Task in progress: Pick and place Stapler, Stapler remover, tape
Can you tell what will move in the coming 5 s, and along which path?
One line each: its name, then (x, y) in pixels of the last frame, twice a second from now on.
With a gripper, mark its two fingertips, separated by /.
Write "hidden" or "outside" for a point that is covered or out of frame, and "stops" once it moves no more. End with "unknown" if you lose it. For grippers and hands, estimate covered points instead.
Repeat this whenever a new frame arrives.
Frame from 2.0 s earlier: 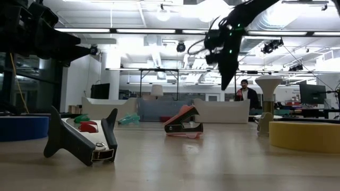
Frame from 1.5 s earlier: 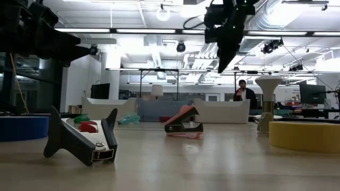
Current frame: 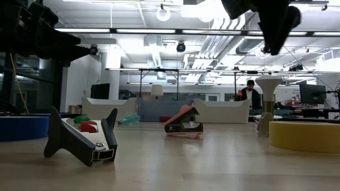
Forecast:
yellow tape roll: (310, 137) (310, 137) (310, 137) (310, 137) (304, 131) (274, 103) (245, 74) (226, 69) (216, 79) (219, 92) (222, 105)
robot's right gripper: (273, 47)/(277, 56) (299, 81)/(307, 84) (301, 94)/(310, 96) (311, 135)/(322, 135) (315, 143)/(321, 141) (290, 118)/(291, 118) (243, 75)/(243, 76) (224, 70)/(225, 71) (219, 83)/(220, 83) (224, 99)/(225, 99) (227, 108)/(229, 108)

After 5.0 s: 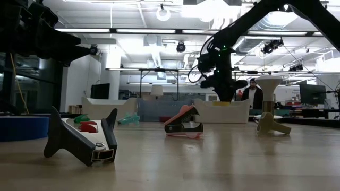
robot's right gripper: (227, 108)/(229, 108) (229, 111)/(231, 111) (231, 111)/(232, 111) (230, 111)/(234, 111) (228, 103)/(234, 103) (226, 84)/(231, 85) (244, 77)/(246, 79) (264, 85)/(262, 91) (279, 98)/(267, 103) (301, 114)/(284, 115) (289, 138)/(274, 134)

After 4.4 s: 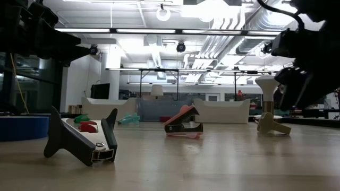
beige staple remover: (272, 125) (271, 124) (270, 124) (269, 124) (250, 105) (224, 80) (201, 61) (182, 57) (174, 49) (172, 42) (170, 35)
robot's left gripper: (90, 54)/(80, 45) (90, 54)/(80, 45) (90, 54)/(80, 45) (90, 54)/(80, 45) (90, 54)/(80, 45) (92, 56)/(88, 48) (93, 47)/(88, 36) (92, 27)/(86, 14) (104, 27)/(102, 16) (138, 35)/(142, 27) (151, 31)/(152, 20)
robot's right gripper: (299, 111)/(284, 112) (292, 136)/(277, 132) (281, 137)/(272, 134) (279, 136)/(275, 135) (255, 112)/(252, 113) (227, 86)/(225, 85) (201, 60)/(201, 61) (183, 65)/(184, 66) (176, 54)/(176, 55) (172, 46)/(172, 48) (172, 40)/(171, 43)

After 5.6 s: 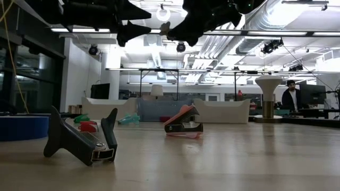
beige staple remover: (168, 31) (166, 30) (163, 36) (157, 39) (152, 40) (150, 39) (150, 39) (150, 40) (150, 41) (138, 54) (116, 76)
robot's left gripper: (152, 30)/(152, 17) (150, 33)/(153, 22) (151, 37)/(153, 28) (150, 39)/(153, 31) (150, 40)/(152, 34) (149, 42)/(151, 37) (151, 38)/(152, 33) (151, 37)/(152, 33) (150, 38)/(151, 35) (139, 50)/(141, 49) (112, 74)/(116, 74)
robot's right gripper: (168, 35)/(168, 37) (166, 34)/(166, 36) (163, 40)/(163, 42) (156, 40)/(156, 42) (152, 43)/(153, 45) (152, 41)/(152, 43) (152, 41)/(152, 43) (152, 40)/(152, 43) (152, 40)/(152, 44) (164, 44)/(166, 51) (179, 52)/(182, 59)

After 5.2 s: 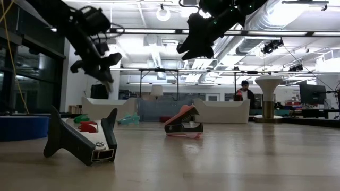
beige staple remover: (107, 85) (99, 99) hidden hidden hidden hidden hidden hidden hidden hidden hidden
robot's left gripper: (106, 82)/(110, 81) (100, 100)/(104, 99) (100, 100)/(106, 99) (105, 93)/(111, 91) (112, 79)/(117, 77) (115, 79)/(120, 76) (117, 77)/(122, 73) (113, 95)/(122, 92) (115, 112)/(124, 116) (121, 118)/(131, 122) (124, 116)/(133, 120)
robot's right gripper: (179, 53)/(182, 59) (179, 54)/(183, 60) (180, 55)/(183, 61) (181, 56)/(185, 62) (190, 59)/(194, 64) (204, 45)/(207, 49) (214, 44)/(216, 48) stops

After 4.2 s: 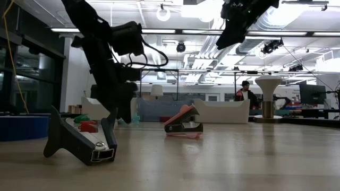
teal staple remover: (129, 119) (129, 120) (129, 120) (129, 119) (130, 110) (131, 102) (126, 91) (118, 90) (107, 98) hidden hidden
robot's left gripper: (118, 116)/(128, 121) (124, 116)/(134, 120) (125, 117)/(133, 119) (127, 118)/(131, 118) (127, 118)/(131, 118) (130, 99)/(134, 98) (126, 85)/(130, 84) (116, 88)/(120, 87) (104, 96)/(108, 96) (102, 101)/(107, 101) (101, 102)/(112, 102)

